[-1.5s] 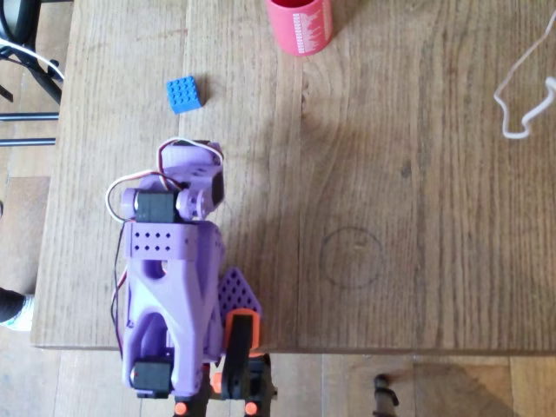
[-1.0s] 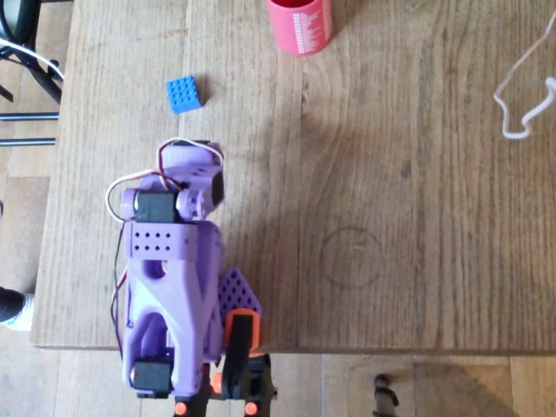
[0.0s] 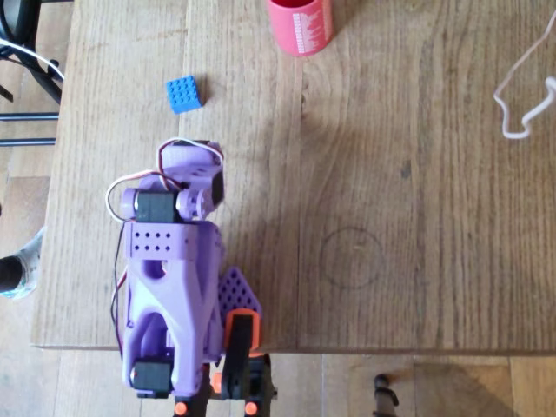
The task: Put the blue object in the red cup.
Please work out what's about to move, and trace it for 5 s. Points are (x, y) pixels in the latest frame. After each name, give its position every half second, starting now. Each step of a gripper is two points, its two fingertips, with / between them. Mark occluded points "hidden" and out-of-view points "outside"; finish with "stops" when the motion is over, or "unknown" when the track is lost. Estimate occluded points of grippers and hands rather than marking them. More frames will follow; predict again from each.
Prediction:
purple robot gripper: (199, 190)/(199, 180) (200, 182)/(200, 172) (200, 175)/(200, 164) (197, 159)/(196, 149) (177, 114)/(175, 103) (177, 111)/(172, 83) (179, 116)/(170, 71) (182, 111)/(174, 66) (194, 120)/(187, 73) (186, 127)/(177, 78) outside

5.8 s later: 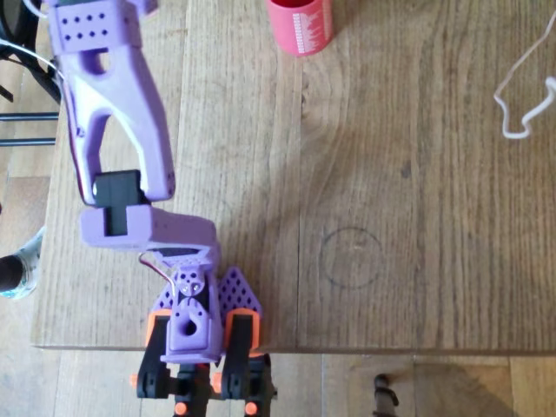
purple robot gripper: outside outside outside outside outside outside outside (140, 9)/(130, 2) (154, 49)/(147, 41) (179, 116)/(176, 107) (198, 170)/(198, 160)

